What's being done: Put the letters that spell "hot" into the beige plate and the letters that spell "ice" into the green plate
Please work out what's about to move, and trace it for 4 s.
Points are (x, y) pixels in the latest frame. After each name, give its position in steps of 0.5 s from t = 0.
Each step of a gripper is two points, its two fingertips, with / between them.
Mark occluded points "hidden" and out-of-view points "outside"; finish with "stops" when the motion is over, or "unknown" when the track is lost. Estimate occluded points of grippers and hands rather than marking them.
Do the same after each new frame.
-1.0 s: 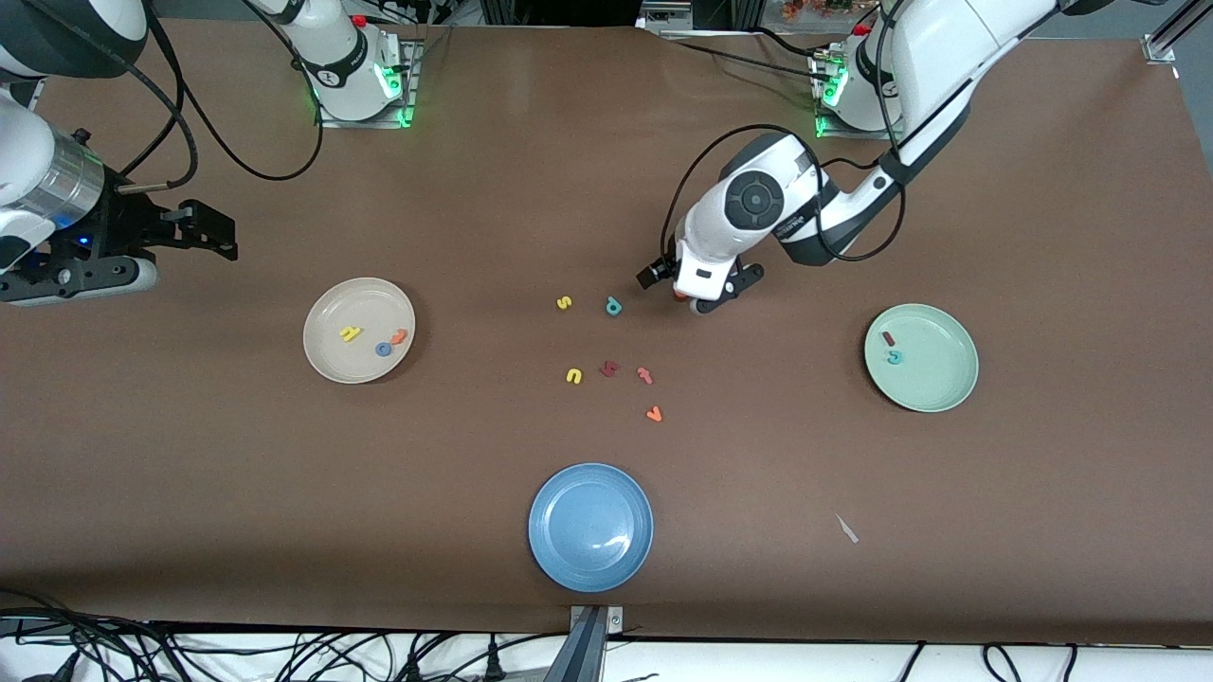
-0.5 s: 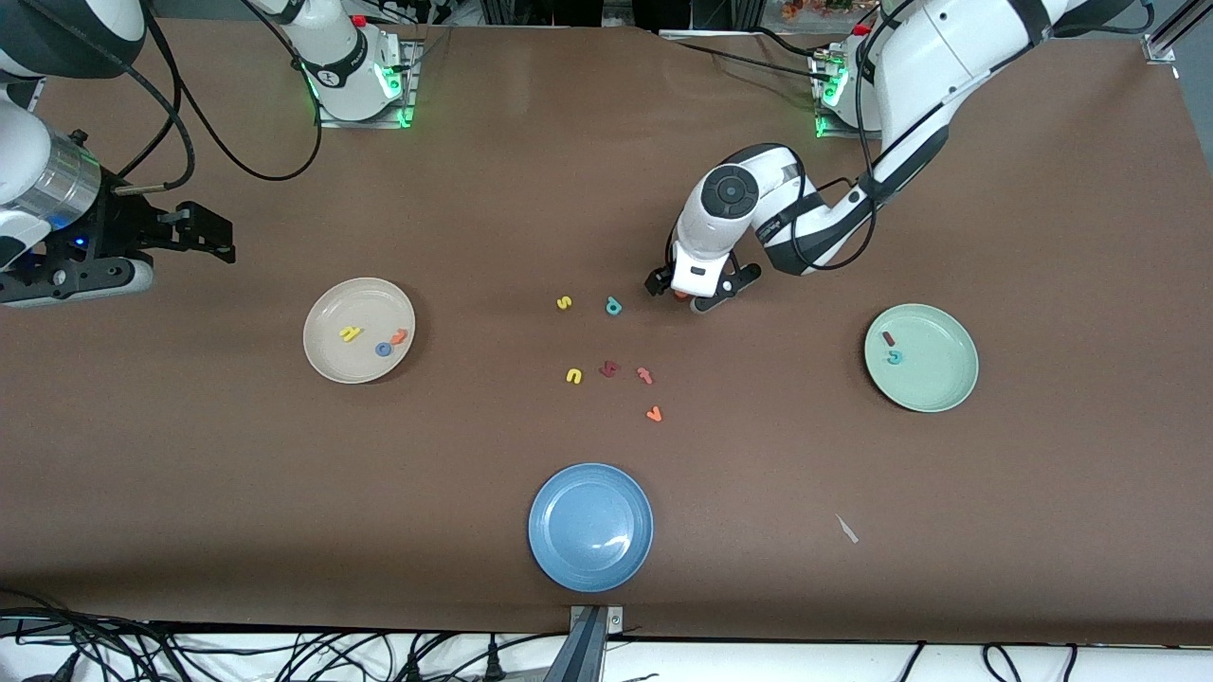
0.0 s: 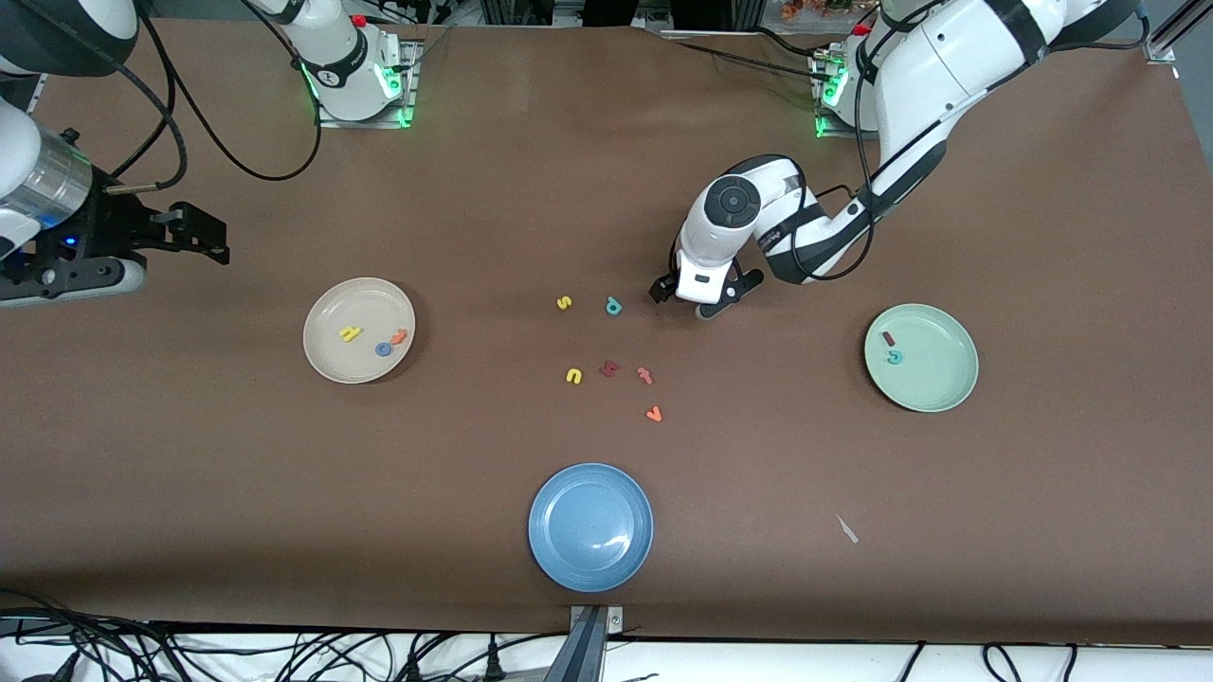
robot's left gripper: (662, 296)/(699, 271) (662, 293)/(695, 270) (673, 309)/(702, 287) (665, 304)/(693, 283) (665, 299)/(680, 288) (674, 312)/(684, 304) (740, 356)/(750, 347) (909, 356)/(922, 350) (927, 338)/(950, 331)

